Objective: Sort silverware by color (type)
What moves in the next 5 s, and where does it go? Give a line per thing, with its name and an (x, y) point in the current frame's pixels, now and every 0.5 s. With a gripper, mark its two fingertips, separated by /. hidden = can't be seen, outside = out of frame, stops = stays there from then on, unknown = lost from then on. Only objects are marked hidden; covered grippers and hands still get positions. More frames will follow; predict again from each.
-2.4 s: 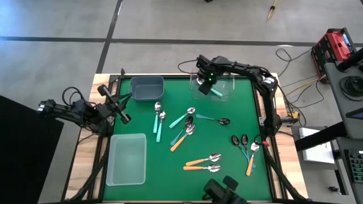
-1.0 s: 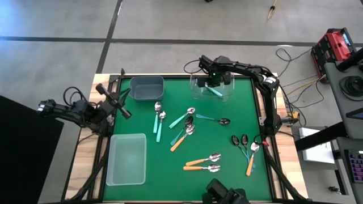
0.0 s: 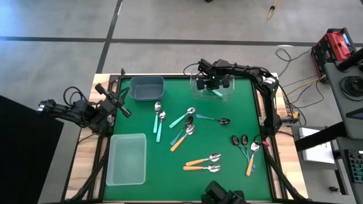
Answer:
robot's right gripper: (210, 90)/(210, 90) (210, 90)/(210, 90) (210, 89)/(210, 89) (211, 88)/(211, 88) (211, 85)/(212, 85) (213, 85)/(213, 85) (217, 82)/(217, 82) (208, 76)/(208, 76) (210, 96)/(210, 96) (222, 106)/(222, 106) (232, 100)/(232, 99)

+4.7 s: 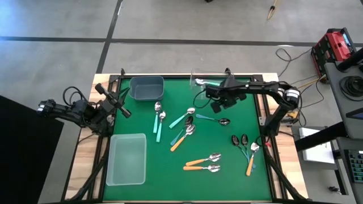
robot's right gripper: (229, 104)/(230, 104) (232, 96)/(232, 96) (220, 98)/(221, 98) (208, 79)/(208, 79) (206, 79)/(206, 79) (212, 82)/(212, 82) (214, 84)/(214, 84) (215, 84)/(216, 83) (215, 84)/(215, 83) (214, 84)/(214, 84) (210, 81)/(210, 81)

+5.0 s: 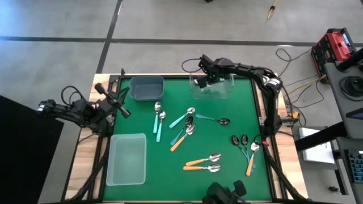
robot's left gripper: (130, 88)/(130, 88) (141, 100)/(141, 100) (156, 107)/(156, 107) (171, 112)/(171, 112) (177, 128)/(177, 128) (184, 141)/(185, 144) (184, 139)/(187, 146) (184, 138)/(186, 144) (184, 137)/(186, 143) (184, 138)/(186, 143) (184, 140)/(185, 141)
robot's right gripper: (210, 81)/(210, 81) (203, 84)/(204, 84) (206, 99)/(206, 99) stops

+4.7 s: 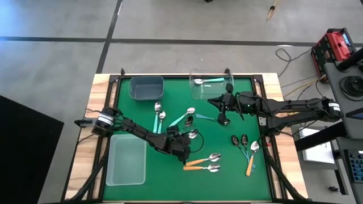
robot's left gripper: (184, 140)/(185, 142) (184, 140)/(184, 140) (182, 135)/(182, 135) (186, 141)/(186, 142) (181, 134)/(183, 140) (180, 136)/(182, 142) (181, 139)/(182, 141) (180, 139)/(181, 140) (184, 134)/(184, 135) (182, 132)/(182, 133) (179, 131)/(178, 132)
robot's right gripper: (207, 101)/(207, 101) (207, 101)/(207, 101) (207, 101)/(207, 101) (207, 101)/(207, 101) (207, 101)/(207, 101) (207, 101)/(207, 101) (207, 101)/(207, 101) (207, 101)/(207, 101) (207, 101)/(207, 101) (206, 107)/(206, 107) (198, 118)/(198, 118)

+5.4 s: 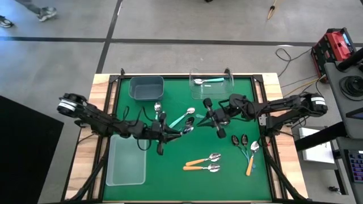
spoon with orange handle: (180, 134) (185, 135) (190, 135) (190, 135) (191, 135) (191, 132) (192, 126) (191, 117) (190, 104) stops
robot's left gripper: (181, 134)/(181, 135) (185, 135)/(185, 136) (192, 134)/(192, 135) (192, 134)/(192, 135) (192, 134)/(192, 135) (192, 133)/(192, 135) (192, 128)/(192, 135) (180, 109)/(185, 118) (184, 105)/(190, 111) (187, 99)/(194, 104) (188, 99)/(193, 103)
robot's right gripper: (197, 125)/(196, 125) (199, 128)/(195, 119) (201, 134)/(195, 124) (200, 133)/(196, 125) (199, 131)/(198, 128) (198, 129)/(198, 128) (197, 125)/(197, 125) (193, 106)/(193, 106) (196, 92)/(196, 92) stops

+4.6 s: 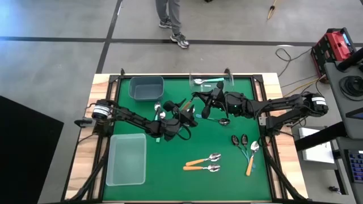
spoon with orange handle: (190, 101) (190, 101) (190, 101) (190, 101) (177, 95) (155, 91) (142, 88) (141, 86) (140, 86) (142, 86) (144, 87)
robot's left gripper: (186, 98)/(193, 103) (189, 99)/(193, 103) (190, 100)/(191, 101) (190, 101)/(191, 102) (176, 97)/(177, 98) (152, 85)/(153, 86) (138, 86)/(138, 87) (137, 85)/(138, 86) (139, 87)/(139, 88) (142, 89)/(142, 89) (143, 88)/(143, 89)
robot's right gripper: (196, 93)/(196, 93) (196, 93)/(196, 93) (196, 93)/(196, 93) (195, 95)/(197, 91) (198, 96)/(202, 89) (198, 95)/(202, 89) (198, 95)/(202, 88) stops

